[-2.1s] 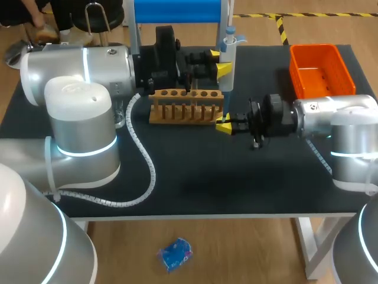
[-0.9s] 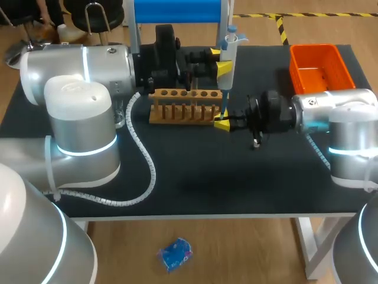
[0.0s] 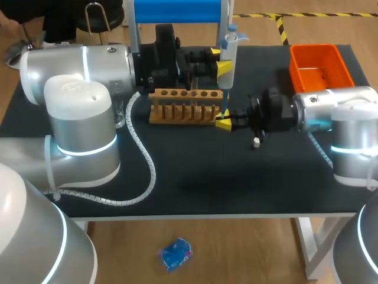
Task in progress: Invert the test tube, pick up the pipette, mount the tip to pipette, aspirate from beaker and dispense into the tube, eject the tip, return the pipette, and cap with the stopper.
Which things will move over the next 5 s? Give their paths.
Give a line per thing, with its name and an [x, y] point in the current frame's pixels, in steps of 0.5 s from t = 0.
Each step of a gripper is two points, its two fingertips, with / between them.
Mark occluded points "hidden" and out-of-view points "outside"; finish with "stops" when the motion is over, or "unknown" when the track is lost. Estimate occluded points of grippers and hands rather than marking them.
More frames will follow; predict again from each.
white and blue pipette: [227, 64] [227, 64] [227, 63] [227, 63] [227, 67] [227, 67] [222, 66] [192, 61] [174, 61] [140, 51] [113, 50]
translucent blue pipette tip: [223, 119] [223, 118] [223, 117] [224, 117] [223, 122] [222, 124] [215, 121] [188, 116] [174, 116] [145, 105] [124, 100]
robot's left gripper: [229, 57]/[232, 63] [229, 56]/[232, 62] [229, 56]/[232, 62] [229, 56]/[232, 62] [229, 60]/[232, 66] [229, 60]/[232, 66] [226, 59]/[229, 65] [189, 50]/[193, 56] [175, 55]/[179, 61] [137, 41]/[142, 46] [107, 42]/[110, 47]
robot's right gripper: [213, 122]/[213, 121] [213, 121]/[213, 119] [213, 119]/[213, 117] [214, 118]/[214, 116] [214, 129]/[214, 115] [228, 139]/[221, 114] [233, 139]/[226, 113] stops

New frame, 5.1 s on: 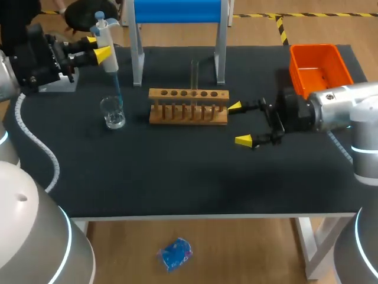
white and blue pipette: [108, 50] [106, 49] [100, 49] [98, 50] [100, 52] [101, 55] [104, 62] [105, 67] [106, 70] stops
translucent blue pipette tip: [120, 100] [118, 99] [112, 97] [109, 97] [110, 98] [110, 101] [112, 105] [113, 109] [114, 111] stops
robot's left gripper: [106, 42]/[109, 48] [103, 41]/[106, 46] [97, 40]/[101, 46] [96, 42]/[99, 48] [99, 46]/[103, 52] [99, 46]/[103, 51] [103, 54]/[106, 59] [104, 61]/[107, 66] [105, 64]/[108, 69] stops
robot's right gripper: [233, 139]/[226, 114] [233, 139]/[226, 114] [233, 139]/[226, 114] [233, 139]/[226, 114] [233, 139]/[226, 114] [233, 139]/[226, 114] [233, 139]/[226, 114] [233, 139]/[226, 114] [233, 139]/[226, 114] [233, 139]/[226, 114] [233, 132]/[225, 105]

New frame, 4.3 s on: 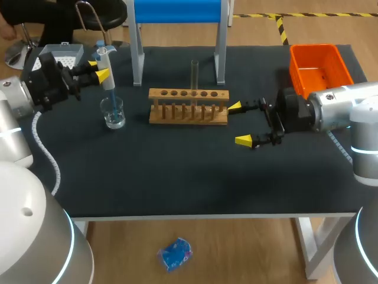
robot's right gripper: [233, 139]/[226, 114] [233, 139]/[225, 114] [231, 111]/[222, 82] [204, 84]/[197, 57] [202, 79]/[194, 52] [166, 64]/[158, 39] [150, 57]/[141, 34] [129, 52]/[125, 42] [117, 45]/[117, 45] [108, 46]/[108, 46] [96, 41]/[96, 41]

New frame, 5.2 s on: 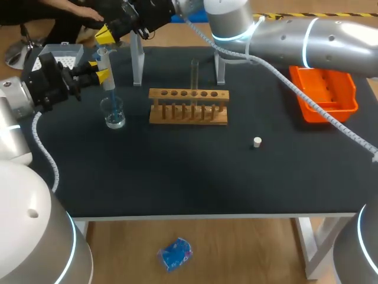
robot's right gripper: [95, 41]/[95, 41] [95, 43]/[95, 43] [96, 45]/[96, 45] [97, 48]/[97, 48] [98, 51]/[98, 51] [96, 47]/[96, 47] [95, 40]/[95, 40] [101, 42]/[97, 34] [135, 50]/[126, 31] [141, 52]/[132, 31] [176, 53]/[168, 32]

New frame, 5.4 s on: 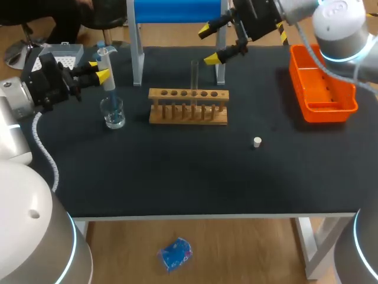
white and blue pipette: [106, 71] [106, 71] [106, 71] [106, 71] [106, 71] [105, 66] [103, 62] [106, 44] [108, 27] [118, 12] [153, 5]
translucent blue pipette tip: [115, 112] [115, 112] [115, 112] [115, 112] [115, 112] [114, 109] [113, 105] [115, 93] [117, 80] [124, 67] [155, 49]
robot's left gripper: [105, 65]/[108, 70] [105, 65]/[108, 70] [105, 65]/[108, 70] [105, 65]/[108, 70] [105, 65]/[108, 70] [104, 63]/[108, 69] [101, 55]/[105, 60] [101, 53]/[105, 59] [101, 32]/[105, 37] outside/[122, 2] outside
robot's right gripper: [203, 62]/[197, 39] [205, 65]/[200, 42] [213, 80]/[207, 57] stops

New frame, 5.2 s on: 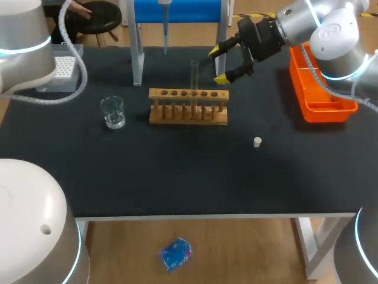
white and blue pipette: [165, 2] [187, 2] [190, 3] [193, 4] [193, 5] [192, 6] [193, 7] stops
translucent blue pipette tip: [165, 43] [187, 42] [192, 45] [194, 48] [194, 50] [192, 53] [194, 57] stops

